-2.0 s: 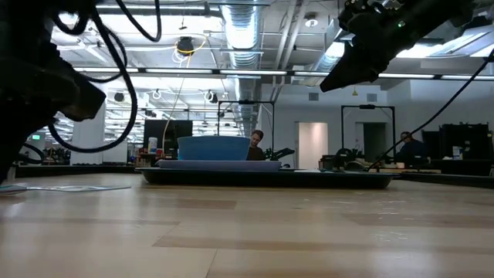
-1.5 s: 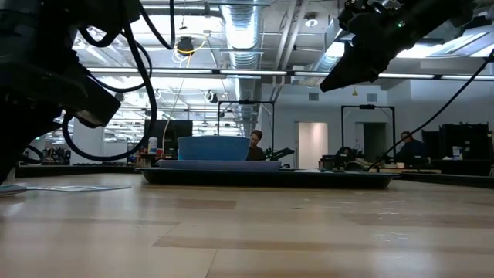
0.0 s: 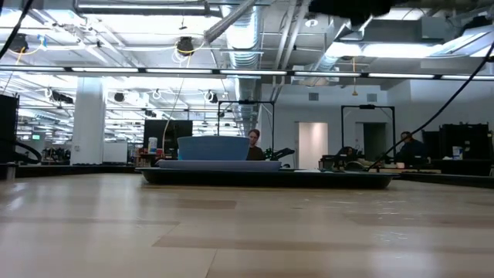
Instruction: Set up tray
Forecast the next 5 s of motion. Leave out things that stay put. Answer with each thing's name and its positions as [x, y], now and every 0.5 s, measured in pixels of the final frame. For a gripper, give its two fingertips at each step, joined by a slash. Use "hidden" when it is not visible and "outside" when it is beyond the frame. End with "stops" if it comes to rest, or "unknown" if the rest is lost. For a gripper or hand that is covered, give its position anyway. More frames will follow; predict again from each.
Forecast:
robot's left gripper: [257, 3]/[258, 1] outside outside outside outside outside outside outside outside outside outside
robot's right gripper: [311, 11]/[310, 14] outside outside outside outside outside outside outside outside outside outside

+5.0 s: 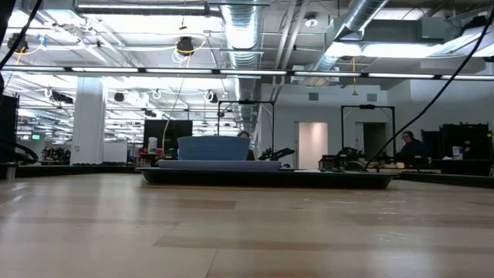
white and teal wrapped utensil packet: hidden hidden [326, 17] [335, 66] [342, 111] [345, 132] [347, 153] [348, 162] [348, 163] [348, 164] [347, 167]
robot's left gripper: outside outside outside [236, 3]/[238, 4] [226, 11]/[227, 12] [224, 12]/[225, 13] [225, 13]/[226, 12] stops
robot's right gripper: outside outside outside [315, 12]/[315, 12] [312, 94]/[312, 94] [317, 135]/[317, 135] [321, 150]/[321, 150] [325, 153]/[326, 155] [324, 153]/[327, 158] [325, 153]/[331, 161] [326, 156]/[334, 165]

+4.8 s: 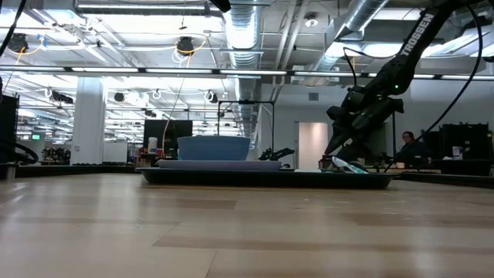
white and teal wrapped utensil packet: [349, 165] [344, 171] [341, 174] stops
robot's left gripper: [227, 11]/[228, 11] [228, 11]/[229, 10] outside [205, 29]/[210, 23] [175, 73]/[183, 69] [160, 108]/[165, 105] [154, 121]/[158, 117] [144, 143]/[148, 140] [120, 159]/[118, 158] [133, 120]/[130, 111] [130, 126]/[127, 118]
robot's right gripper: [325, 154]/[332, 163] [326, 157]/[334, 166] [322, 125]/[326, 135] [355, 41]/[353, 50] [367, 81]/[369, 86] [369, 101]/[369, 106] stops

